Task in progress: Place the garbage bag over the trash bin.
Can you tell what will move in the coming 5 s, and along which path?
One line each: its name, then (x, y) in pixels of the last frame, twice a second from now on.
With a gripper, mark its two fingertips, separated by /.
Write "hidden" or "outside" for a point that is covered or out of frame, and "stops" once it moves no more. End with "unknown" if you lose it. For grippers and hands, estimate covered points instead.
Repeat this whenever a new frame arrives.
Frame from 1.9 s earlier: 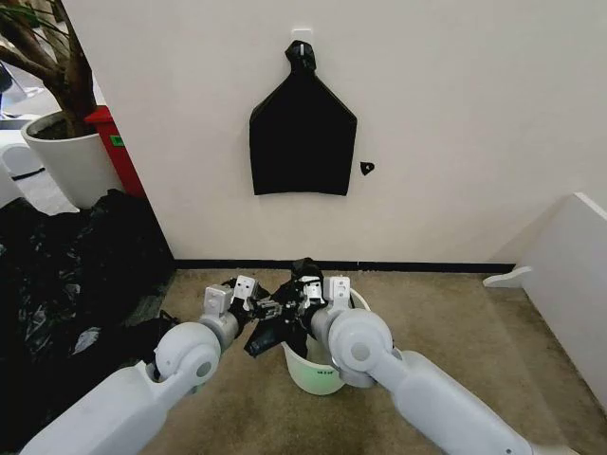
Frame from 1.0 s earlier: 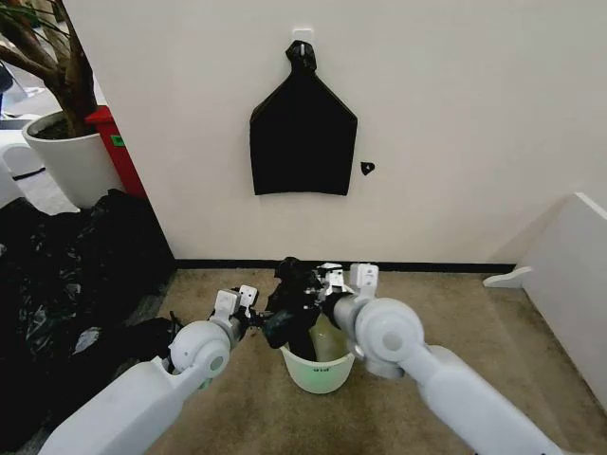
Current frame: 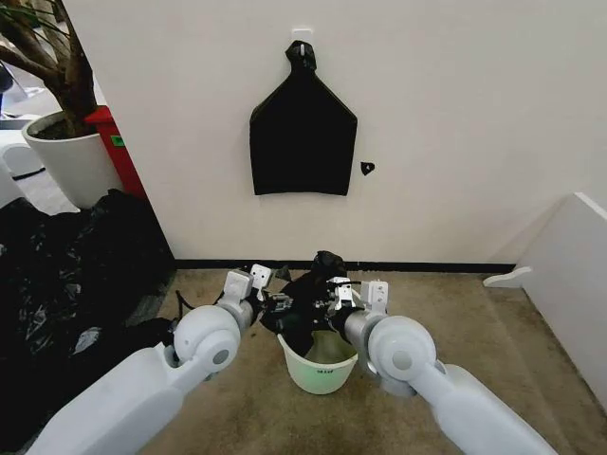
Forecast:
robot's left gripper: (257, 280)/(290, 291) (263, 274)/(296, 286) (254, 290)/(286, 301) (232, 294)/(264, 306) (230, 287)/(264, 298) (234, 278)/(269, 290) (263, 271)/(295, 282) (264, 288)/(295, 299) (272, 293)/(303, 304) (269, 291)/(301, 302) (267, 302)/(299, 312)
robot's right gripper: (311, 300)/(310, 300) (302, 298)/(302, 298) (302, 296)/(301, 296) (331, 273)/(330, 273) (332, 281)/(332, 281) (321, 286)/(321, 286) (306, 295)/(306, 295) (299, 296)/(299, 296) (305, 294)/(305, 294) (316, 286)/(315, 286) (313, 285)/(313, 285)

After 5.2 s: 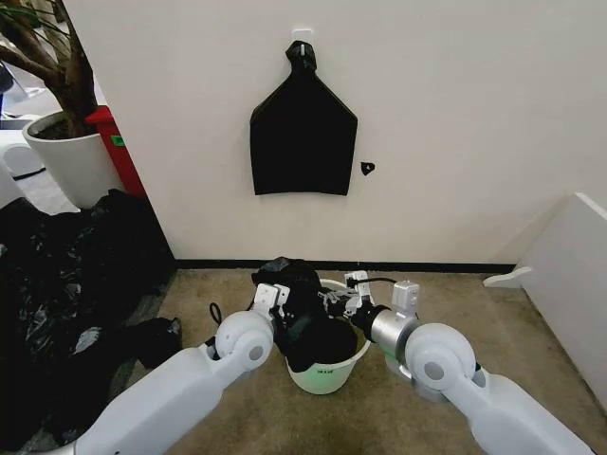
black garbage bag: (305, 315) (309, 317) (308, 317) (307, 317) (309, 315) (306, 299) (307, 276) (310, 253) (311, 255) (308, 255) (310, 260)
pale green trash bin: (323, 337) (323, 337) (323, 337) (323, 339) (329, 339) (320, 324) (313, 299) (306, 272) (301, 272) (295, 264) (298, 265)
robot's left gripper: (271, 305)/(303, 314) (280, 309)/(310, 316) (275, 310)/(307, 317) (278, 313)/(299, 318) (284, 319)/(288, 320) (281, 303)/(283, 303) (274, 260)/(275, 260) (260, 246)/(261, 246) (254, 243)/(255, 243) (252, 237)/(253, 237) (259, 233)/(259, 233)
robot's right gripper: (314, 286)/(314, 286) (316, 288)/(316, 288) (308, 289)/(308, 289) (308, 291)/(308, 291) (317, 288)/(316, 288) (341, 276)/(341, 276) (363, 261)/(363, 261) (394, 241)/(394, 241) (407, 237)/(398, 239) (420, 241)/(390, 252) (399, 226)/(359, 250)

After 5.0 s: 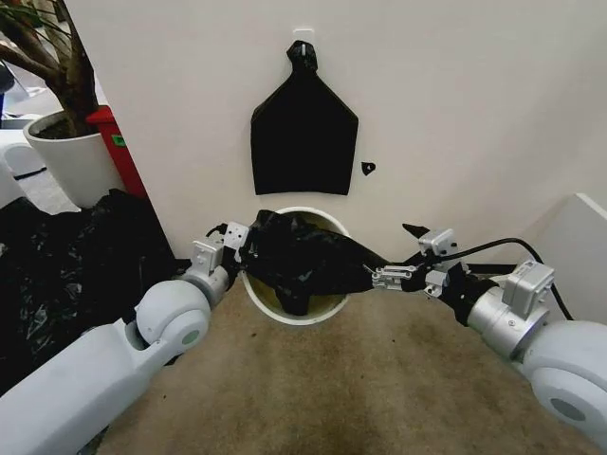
black garbage bag: (310, 260) (324, 260) (329, 260) (335, 257) (340, 264) (341, 271) (340, 278) (329, 265) (313, 252) (311, 245) (308, 239)
pale green trash bin: (298, 265) (317, 263) (320, 263) (323, 264) (323, 276) (324, 288) (325, 300) (321, 285) (312, 268) (308, 261) (304, 254)
robot's left gripper: (259, 233)/(259, 233) (279, 224)/(280, 224) (283, 223)/(284, 223) (286, 224)/(287, 224) (285, 232)/(286, 232) (293, 244)/(294, 244) (291, 244)/(291, 245) (278, 237)/(278, 238) (268, 234)/(269, 235) (263, 223)/(264, 224) (260, 219)/(260, 219)
robot's right gripper: (399, 226)/(359, 250) (386, 218)/(348, 247) (357, 223)/(326, 251) (348, 222)/(335, 233) (357, 212)/(357, 212) (369, 212)/(368, 212) (373, 251)/(373, 252) (389, 232)/(377, 243) (406, 224)/(380, 246) (419, 219)/(393, 242) (407, 240)/(378, 233)

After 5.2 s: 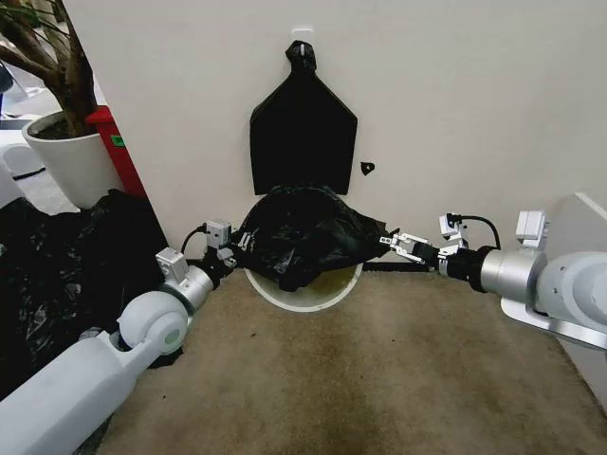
black garbage bag: (307, 236) (307, 235) (307, 234) (302, 236) (296, 239) (299, 239) (303, 237) (305, 236) (305, 239) (306, 237) (304, 220)
pale green trash bin: (303, 251) (303, 249) (303, 246) (297, 246) (290, 247) (292, 247) (295, 246) (295, 244) (298, 242) (303, 236) (301, 220)
robot's left gripper: (259, 219)/(260, 219) (258, 218)/(259, 218) (259, 215)/(260, 215) (257, 219)/(257, 219) (239, 228)/(240, 228) (249, 230)/(250, 230) (250, 228)/(251, 228) (249, 228)/(250, 228) (252, 223)/(253, 223) (257, 217)/(258, 217) (260, 211)/(260, 211)
robot's right gripper: (400, 252)/(374, 237) (404, 258)/(379, 243) (403, 272)/(376, 263) (406, 269)/(378, 264) (402, 241)/(371, 238) (377, 246)/(348, 264) (369, 259)/(355, 267) (364, 256)/(364, 256) (331, 290)/(331, 290) (330, 309)/(330, 309) (339, 307)/(339, 308)

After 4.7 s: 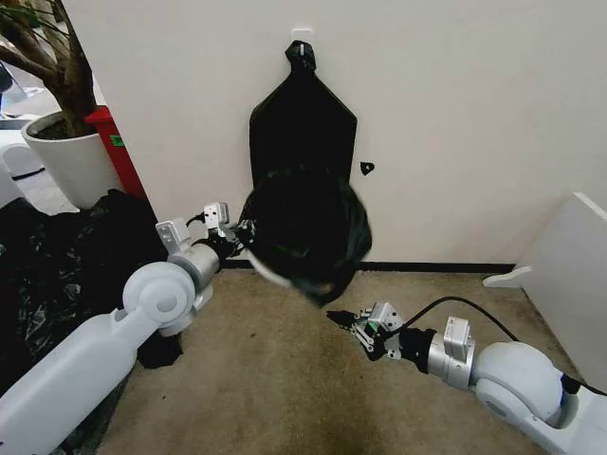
black garbage bag: (307, 232) (303, 212) (298, 210) (296, 213) (304, 216) (311, 214) (312, 215) (314, 221) (308, 225) (297, 227) (285, 229)
pale green trash bin: (303, 230) (300, 213) (295, 210) (293, 211) (301, 211) (308, 209) (310, 211) (311, 216) (305, 220) (294, 222) (283, 225)
robot's left gripper: (257, 214)/(257, 214) (254, 206)/(254, 206) (238, 197)/(239, 197) (242, 200)/(242, 200) (252, 198)/(253, 198) (258, 196)/(259, 196) (263, 205)/(264, 205) (265, 218)/(266, 218) (263, 222)/(264, 221) (242, 229)/(243, 229) (237, 229)/(238, 229)
robot's right gripper: (331, 314)/(330, 314) (338, 303)/(337, 304) (364, 291)/(346, 288) (354, 280)/(338, 249) (341, 295)/(320, 268) (348, 297)/(327, 271) (350, 305)/(327, 286) (362, 310)/(338, 294) (375, 317)/(349, 303) (378, 310)/(347, 305) (384, 282)/(350, 280)

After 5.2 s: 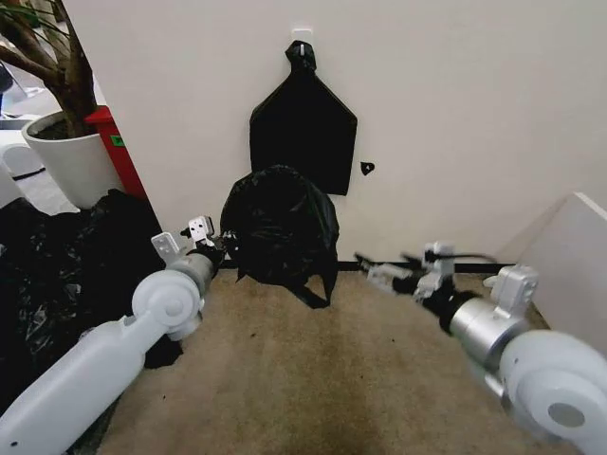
black garbage bag: (281, 230) (297, 240) (308, 245) (311, 243) (308, 237) (310, 237) (313, 238) (315, 238) (310, 233) (303, 229) (295, 227)
pale green trash bin: (279, 226) (295, 234) (306, 238) (309, 236) (306, 232) (309, 233) (311, 233) (313, 233) (308, 229) (302, 225) (293, 224)
robot's left gripper: (234, 229)/(235, 228) (251, 220)/(252, 220) (258, 219)/(259, 220) (258, 218)/(259, 218) (257, 217)/(257, 217) (260, 216)/(261, 216) (264, 215)/(265, 215) (264, 215)/(264, 215) (266, 212)/(266, 212) (253, 221)/(253, 221) (245, 219)/(246, 219)
robot's right gripper: (401, 247)/(362, 249) (381, 236)/(343, 243) (381, 239)/(343, 239) (403, 240)/(364, 240) (412, 247)/(373, 248) (407, 248)/(368, 249) (406, 249)/(368, 249) (415, 251)/(375, 251) (415, 252)/(377, 251) (399, 246)/(362, 246) (373, 270)/(337, 276)

